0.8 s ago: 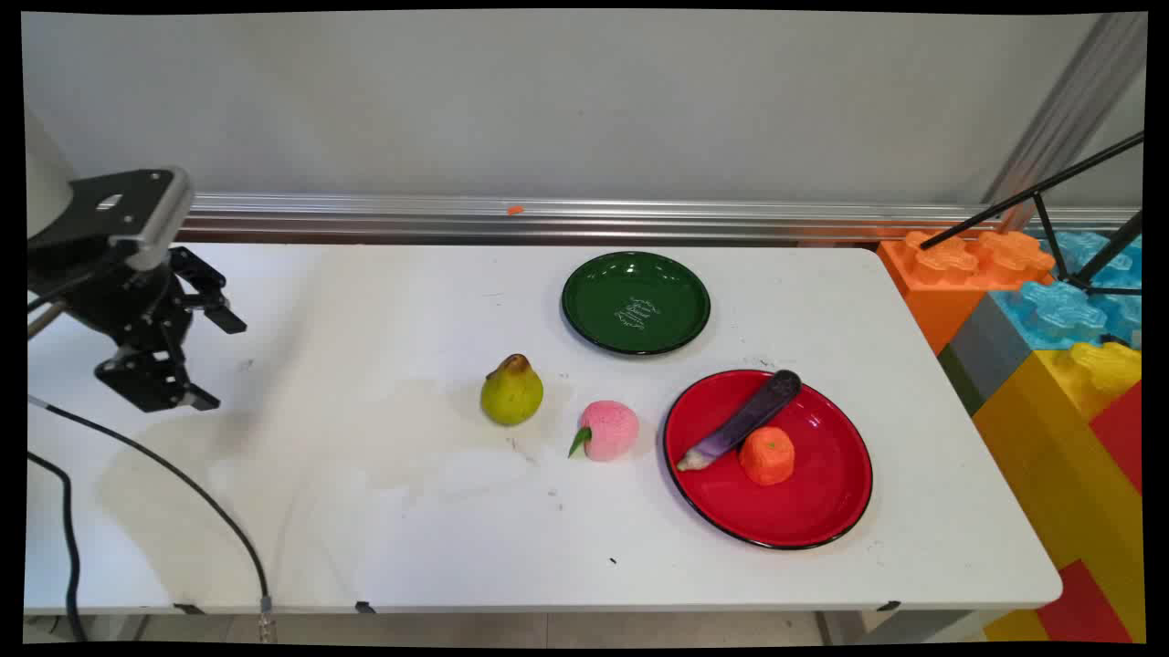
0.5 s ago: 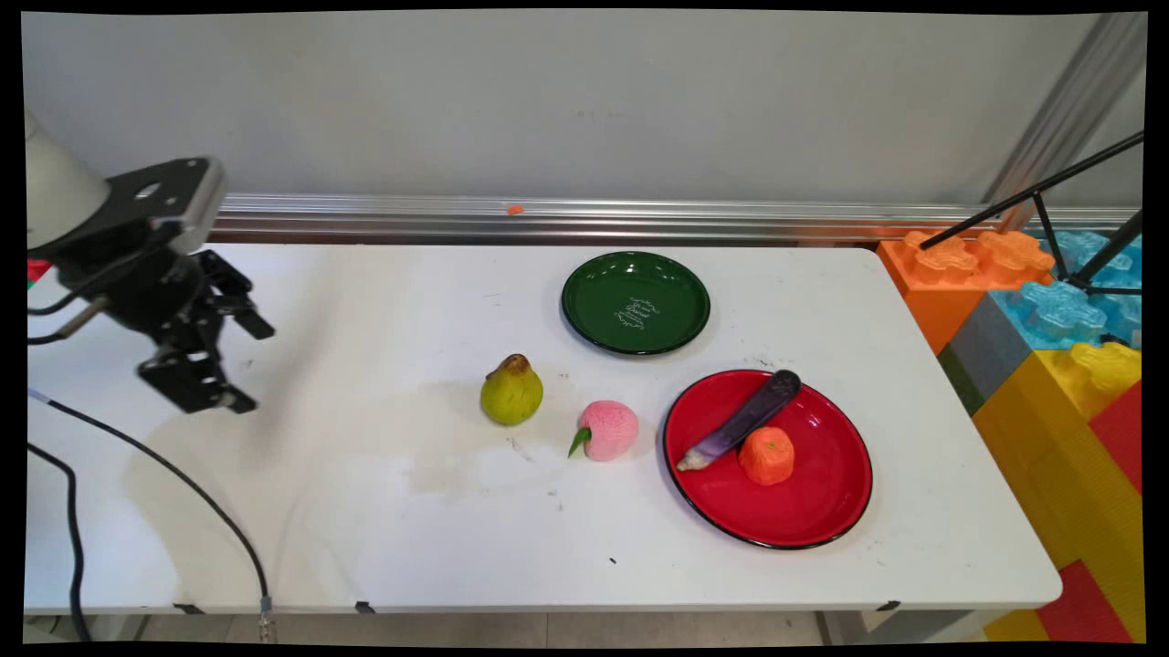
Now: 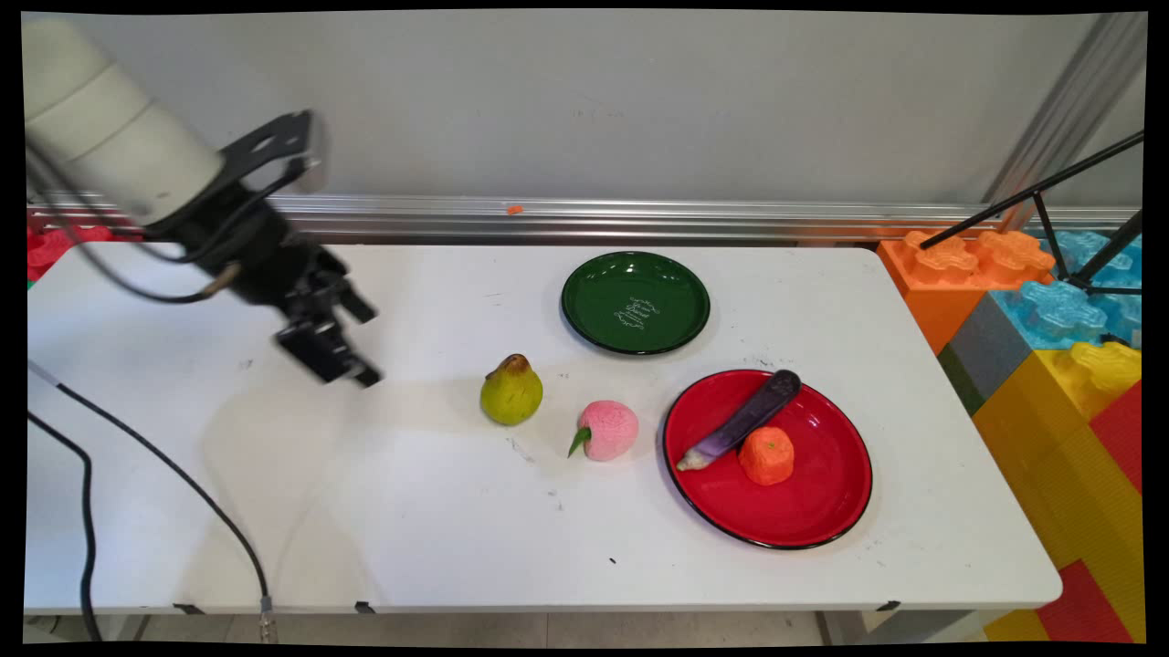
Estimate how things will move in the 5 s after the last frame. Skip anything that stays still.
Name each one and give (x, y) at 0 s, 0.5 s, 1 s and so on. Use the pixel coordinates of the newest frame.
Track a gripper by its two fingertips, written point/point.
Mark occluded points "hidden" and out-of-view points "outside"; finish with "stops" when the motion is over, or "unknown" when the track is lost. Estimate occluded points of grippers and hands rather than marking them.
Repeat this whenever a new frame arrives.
purple eggplant: (743, 420) (743, 420) (743, 420) (743, 420) (743, 420) (743, 420) (743, 420) (743, 420) (743, 418) (750, 418) (763, 395)
black robot gripper: (373, 380)/(369, 316) (500, 357)/(491, 321) (619, 339)/(611, 325) (701, 346)/(705, 330) (746, 369)/(730, 352) (774, 391)/(742, 370) (777, 407)/(742, 383) (779, 415)/(743, 391) (773, 413)/(746, 394) (777, 411)/(753, 394) (791, 388)/(766, 371)

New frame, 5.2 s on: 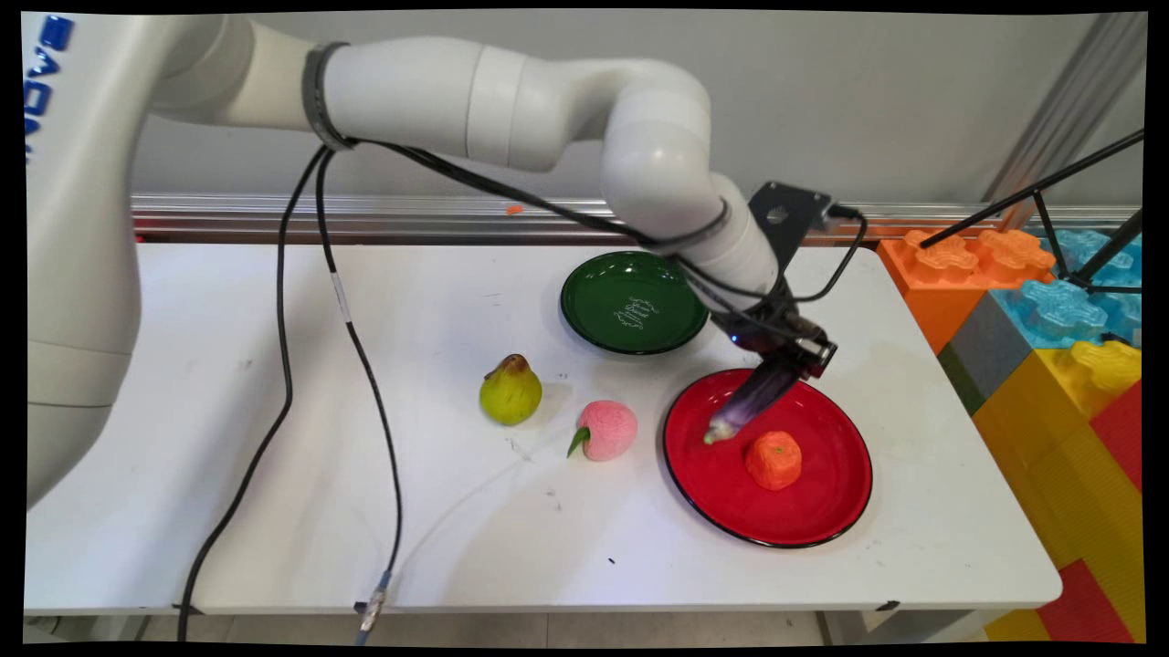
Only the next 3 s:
purple eggplant: (769, 381) (760, 369) (714, 374) (637, 389) (556, 412) (511, 434) (495, 452)
black robot gripper: (798, 374)/(773, 358) (791, 366)/(769, 346) (751, 378)/(736, 351) (669, 400)/(661, 368) (579, 431)/(582, 394) (523, 457)/(537, 420) (502, 476)/(521, 440)

